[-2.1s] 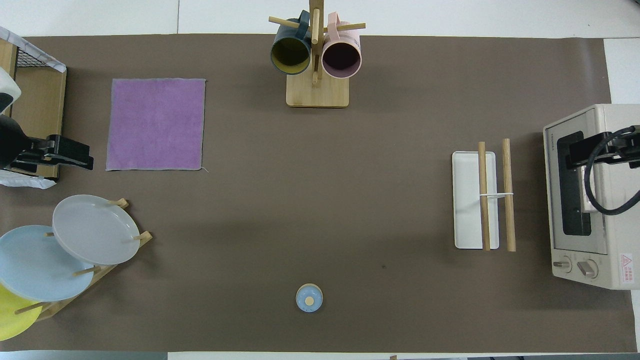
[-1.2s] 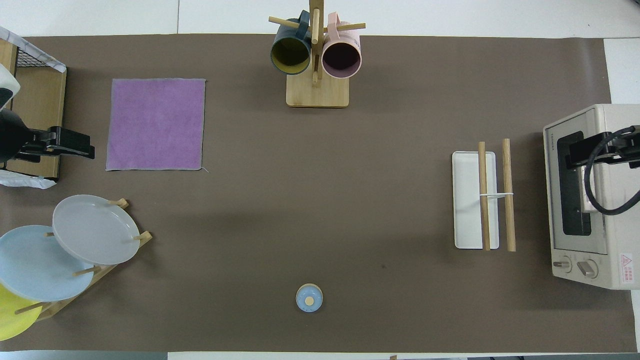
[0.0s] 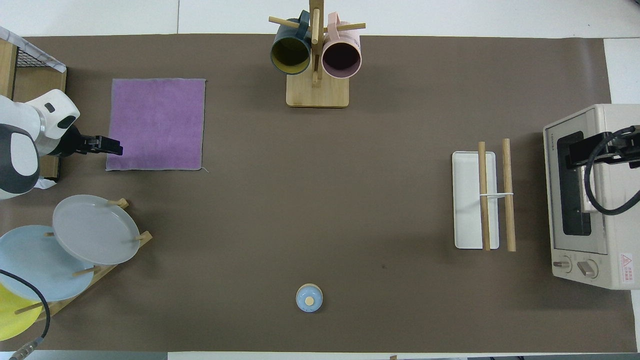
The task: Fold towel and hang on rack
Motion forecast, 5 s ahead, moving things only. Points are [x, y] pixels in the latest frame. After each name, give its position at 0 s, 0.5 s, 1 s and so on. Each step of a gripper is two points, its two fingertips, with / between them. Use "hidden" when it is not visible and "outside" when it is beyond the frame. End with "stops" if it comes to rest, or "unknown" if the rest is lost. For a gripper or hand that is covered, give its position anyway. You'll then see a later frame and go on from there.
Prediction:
purple and grey towel: [156, 124] [156, 124] [156, 124] [156, 124] [156, 124] [156, 124] [156, 124] [156, 123] [158, 123] [169, 121] [180, 122]
robot's left gripper: [118, 149]/[84, 149] [120, 154]/[91, 154] [121, 154]/[97, 154] [119, 154]/[97, 155] [114, 155]/[104, 155] [111, 155]/[110, 155] [111, 154]/[111, 154] [112, 142]/[111, 142] [113, 138]/[112, 138] [144, 131]/[143, 131] [185, 148]/[184, 148]

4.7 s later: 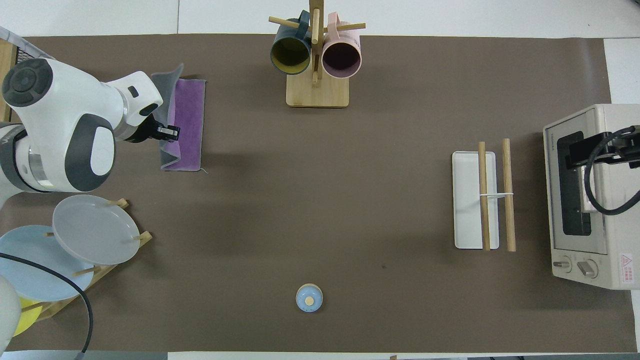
purple and grey towel: [177, 119] [182, 125] [183, 126] [183, 126] [183, 126] [183, 126] [183, 126] [183, 126] [182, 124] [182, 126] [205, 120]
robot's left gripper: [170, 136]/[169, 136] [188, 156]/[180, 154] [177, 152]/[142, 147] [161, 145]/[132, 144] [175, 145]/[149, 146] [175, 135]/[151, 137] [175, 135]/[162, 136] [170, 136]/[169, 136] [169, 131]/[168, 131] [159, 115]/[158, 116] [194, 107]/[194, 108]

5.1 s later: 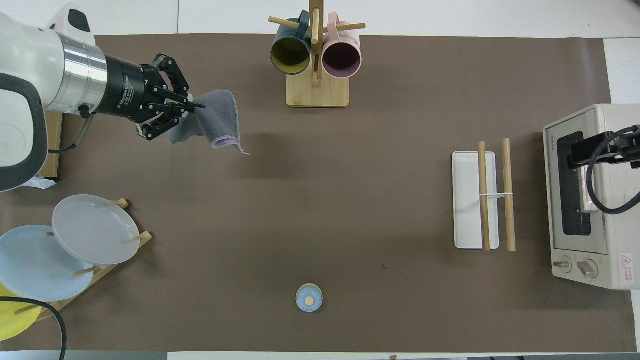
purple and grey towel: [210, 119] [245, 115] [326, 112] [331, 113] [333, 116] [333, 117] [331, 118] [333, 124] [352, 158] [394, 177] [439, 190]
robot's left gripper: [198, 106]/[198, 107] [233, 89]/[234, 90] [311, 88]/[312, 89] [312, 89]/[313, 90] [315, 93]/[316, 95] [316, 95]/[317, 96] [316, 96]/[317, 97] [321, 106]/[323, 108] [304, 104]/[328, 142] [228, 103]/[239, 155] [164, 107]/[151, 154]
robot's right gripper: [632, 160]/[573, 161] [564, 155]/[517, 146] [459, 155]/[434, 106] [400, 145]/[399, 81] [371, 142]/[376, 77] [362, 134]/[367, 76] [330, 118]/[331, 103] [334, 111]/[334, 110] [351, 147]/[350, 146] [412, 160]/[412, 160] [451, 183]/[450, 183]

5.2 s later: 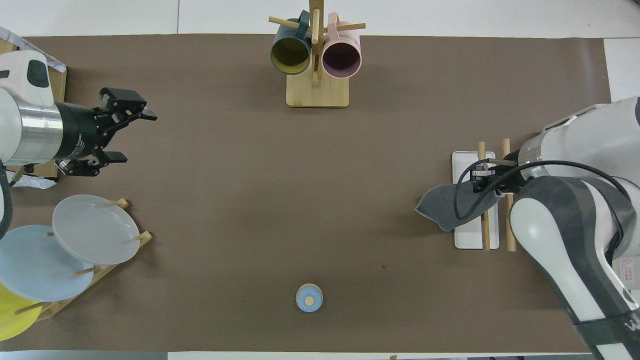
purple and grey towel: [457, 202] [484, 198] [494, 194] stops
robot's left gripper: [148, 116]/[121, 154] [99, 138]/[46, 147] [105, 167]/[52, 171] [101, 164]/[48, 169] stops
robot's right gripper: [479, 189]/[478, 188] [522, 188]/[521, 188] [538, 188]/[537, 188] [544, 192]/[536, 193] [570, 180]/[528, 185] [605, 174]/[556, 178] [636, 162]/[580, 166] [638, 155]/[581, 159] [639, 170]/[583, 174] outside/[589, 175] outside/[591, 171]

